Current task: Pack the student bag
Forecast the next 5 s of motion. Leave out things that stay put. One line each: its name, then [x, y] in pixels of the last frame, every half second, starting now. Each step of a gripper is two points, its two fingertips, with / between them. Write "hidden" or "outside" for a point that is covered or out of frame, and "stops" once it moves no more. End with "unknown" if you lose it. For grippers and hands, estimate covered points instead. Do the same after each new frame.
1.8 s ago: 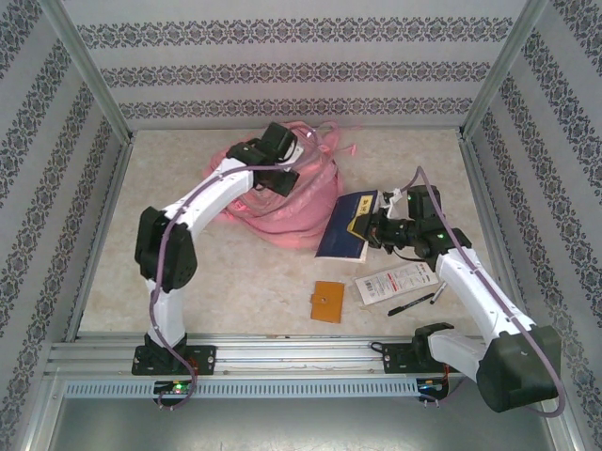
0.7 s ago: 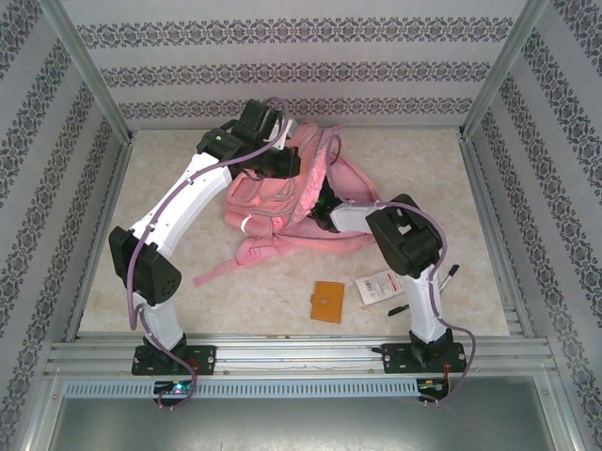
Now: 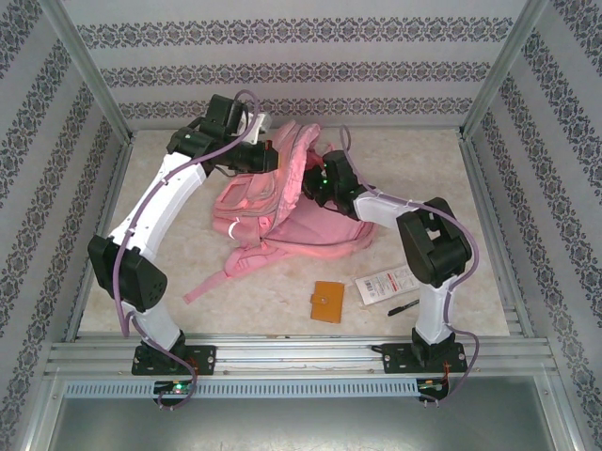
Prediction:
pink backpack: [290, 197] [291, 200] [288, 202] [284, 204] [269, 204] [250, 199] [246, 198] [246, 198] [247, 198] [255, 193] [281, 190]
robot's left gripper: [278, 163]/[278, 163] [280, 167]/[281, 167] [281, 167]/[281, 167] [273, 170]/[273, 170] [266, 180]/[266, 180] [238, 181]/[254, 193] [255, 241]/[272, 246] [258, 289]/[276, 294] [189, 234]/[220, 218] [201, 222]/[208, 218] [245, 243]/[260, 234]
robot's right gripper: [296, 181]/[297, 183] [272, 179]/[272, 179] [266, 177]/[270, 183] [283, 181]/[292, 190] [305, 212]/[316, 220] [349, 232]/[383, 234] [349, 259]/[375, 264] [342, 296]/[366, 300] [315, 251]/[339, 250] [313, 267]/[335, 265] [301, 270]/[321, 263]

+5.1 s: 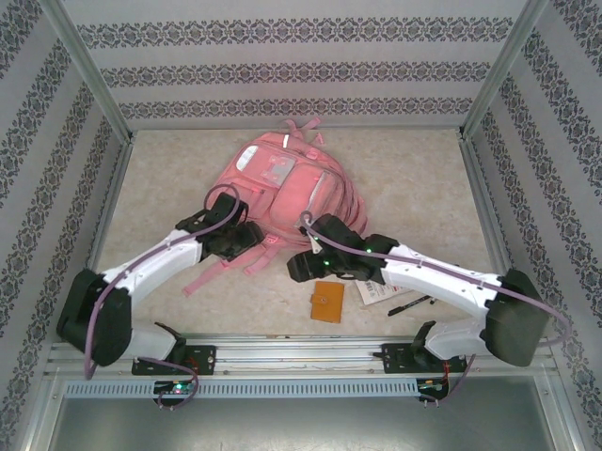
pink backpack: [288, 191] [288, 191] [290, 194] [289, 199] [286, 203] [276, 206] [275, 213] [274, 217] [266, 214] stops
robot's left gripper: [242, 248]/[258, 238] [229, 242]/[245, 232] [242, 228]/[242, 228] [244, 239]/[244, 239] [245, 240]/[245, 240] [235, 243]/[235, 243] [211, 234]/[223, 229] [209, 252]/[229, 238] [224, 257]/[224, 257] [209, 239]/[209, 239] [205, 255]/[222, 243]
robot's right gripper: [293, 268]/[312, 262] [273, 259]/[293, 251] [264, 263]/[282, 256] [267, 257]/[279, 255] [264, 251]/[264, 251] [298, 259]/[298, 259] [309, 277]/[309, 277] [253, 278]/[253, 278] [237, 280]/[237, 280] [277, 271]/[277, 271] [278, 277]/[290, 271]

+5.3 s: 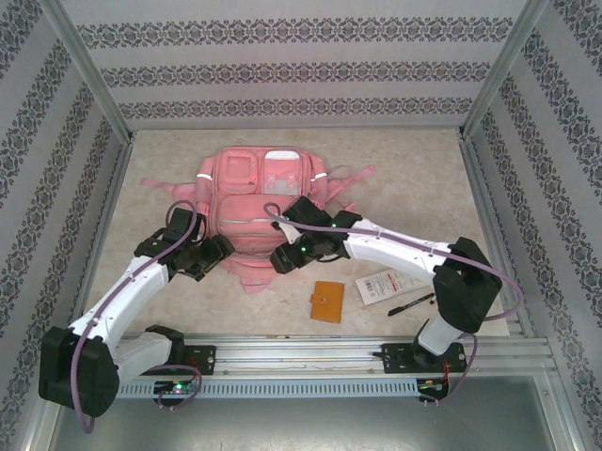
robot's left gripper: [212, 266]/[230, 252] [218, 266]/[232, 253] [225, 261]/[227, 259] [226, 257]/[226, 257] [228, 257]/[228, 257] [227, 259]/[227, 259] [227, 260]/[227, 260] [227, 261]/[227, 261] [226, 262]/[226, 262] [226, 263]/[226, 262] [218, 261]/[218, 261]
robot's right gripper: [277, 265]/[291, 257] [279, 264]/[293, 255] [265, 265]/[275, 257] [260, 261]/[273, 254] [257, 257]/[269, 255] [260, 256]/[262, 256] [258, 264]/[264, 263] [256, 267]/[264, 267] [255, 274]/[262, 273] [259, 281]/[261, 279] [273, 267]/[273, 267]

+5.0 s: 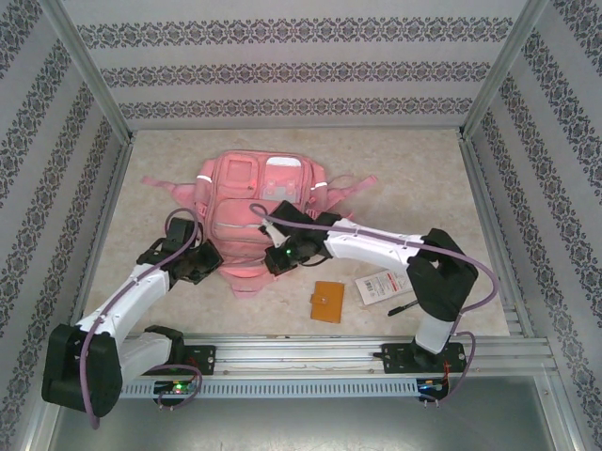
pink backpack: [258, 214] [248, 204] [245, 202] [245, 202] [245, 203] [244, 205] stops
robot's left gripper: [218, 261]/[218, 261] [186, 240]/[191, 235] [191, 257]/[205, 241] [202, 275]/[212, 261] [201, 277]/[209, 267] [207, 268]/[207, 268] [179, 262]/[181, 260] [185, 265]/[195, 249] [191, 258]/[191, 258] [195, 244]/[195, 244] [201, 243]/[201, 243]
robot's right gripper: [272, 267]/[272, 267] [300, 270]/[300, 270] [249, 267]/[260, 264] [228, 261]/[243, 265] [234, 264]/[235, 264] [254, 267]/[254, 267] [283, 266]/[287, 269] [251, 253]/[260, 251] [231, 263]/[242, 259] [214, 242]/[230, 239] [207, 242]/[222, 240]

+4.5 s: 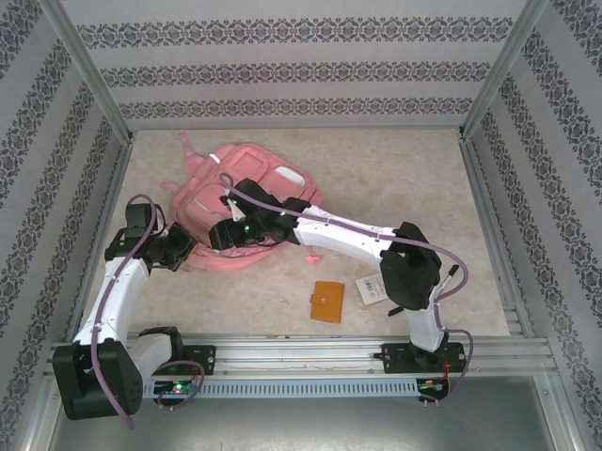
robot's left gripper: [196, 244]/[196, 244] [201, 243]/[201, 243] [201, 245]/[201, 245] [202, 245]/[202, 245] [203, 241]/[203, 241] [208, 237]/[208, 237] [208, 237]/[208, 237] [209, 243]/[209, 243] [210, 243]/[210, 243] [211, 245]/[211, 245] [204, 249]/[204, 249]
robot's right gripper: [214, 242]/[230, 239] [207, 242]/[221, 241] [218, 249]/[218, 249] [238, 271]/[244, 265] [235, 265]/[248, 266] [231, 261]/[245, 257] [237, 252]/[251, 247] [231, 258]/[243, 252] [229, 258]/[236, 254] [239, 256]/[239, 256] [271, 267]/[271, 267]

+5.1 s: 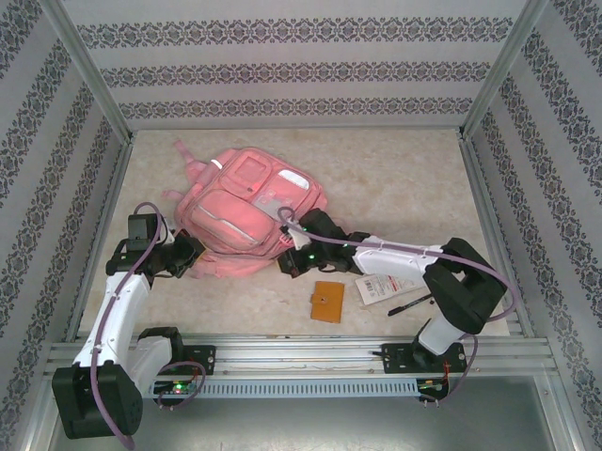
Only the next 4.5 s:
pink backpack: [246, 210] [247, 204] [247, 220] [246, 223] [246, 223] [255, 223] [261, 226] [264, 229] stops
robot's left gripper: [203, 249]/[203, 249] [202, 242]/[202, 242] [208, 259]/[221, 254] [239, 229]/[256, 239] [241, 253]/[257, 267] [258, 245]/[258, 245] [269, 232]/[269, 232] [272, 236]/[272, 236] stops
robot's right gripper: [279, 265]/[279, 265] [312, 238]/[313, 238] [336, 235]/[347, 235] [353, 220]/[383, 218] [359, 226]/[390, 221] [330, 246]/[351, 227] [327, 228]/[330, 211] [319, 235]/[320, 224] [322, 241]/[322, 233] [321, 232]/[322, 222]

